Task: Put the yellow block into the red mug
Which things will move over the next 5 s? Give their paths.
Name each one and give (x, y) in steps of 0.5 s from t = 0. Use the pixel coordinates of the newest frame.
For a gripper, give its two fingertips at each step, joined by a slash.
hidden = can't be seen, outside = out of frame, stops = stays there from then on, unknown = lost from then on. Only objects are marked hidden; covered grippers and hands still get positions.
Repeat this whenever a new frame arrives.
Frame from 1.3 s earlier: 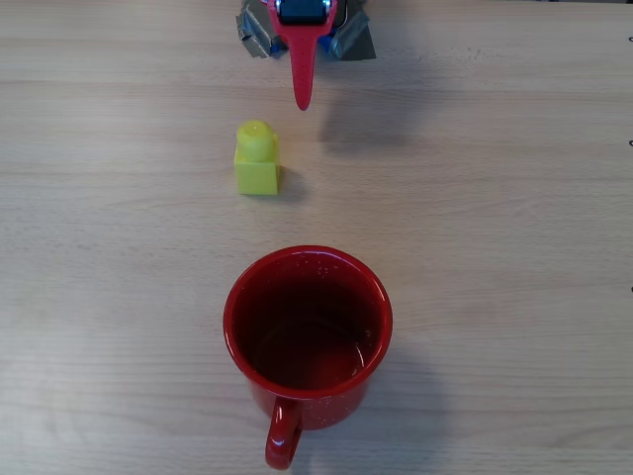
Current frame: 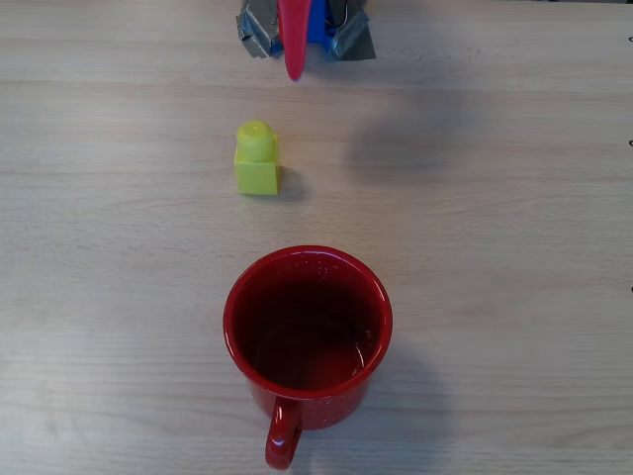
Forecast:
yellow block: (257, 160) (257, 160) (257, 160) (257, 160) (257, 160) (257, 160) (257, 160) (254, 143) (250, 127) (265, 104) (285, 117)
red and blue gripper: (295, 78)/(297, 75) (247, 87)/(255, 77) (233, 117)/(247, 87) (228, 141)/(251, 97) (235, 160)/(254, 115) (243, 179)/(257, 135) (252, 197)/(259, 155) (252, 179)/(257, 147) (252, 161)/(255, 140) (270, 145)/(272, 130) (290, 161)/(292, 148)

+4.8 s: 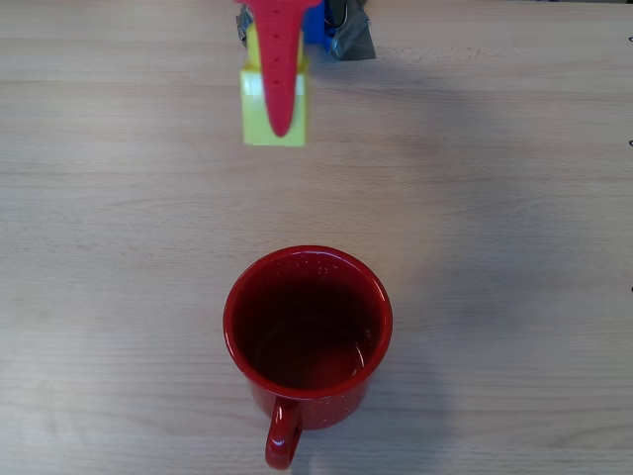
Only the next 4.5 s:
yellow block: (274, 91) (299, 163) (315, 248) (315, 274) (307, 304) (298, 334) (292, 358) stops
red and blue gripper: (280, 135)/(283, 125) (304, 208)/(305, 188) (320, 291)/(318, 261) (319, 303)/(317, 273) (305, 268)/(307, 248) (291, 234)/(296, 224) (281, 199)/(289, 197) (289, 165)/(294, 164) (297, 130)/(299, 132) (302, 110)/(303, 112)

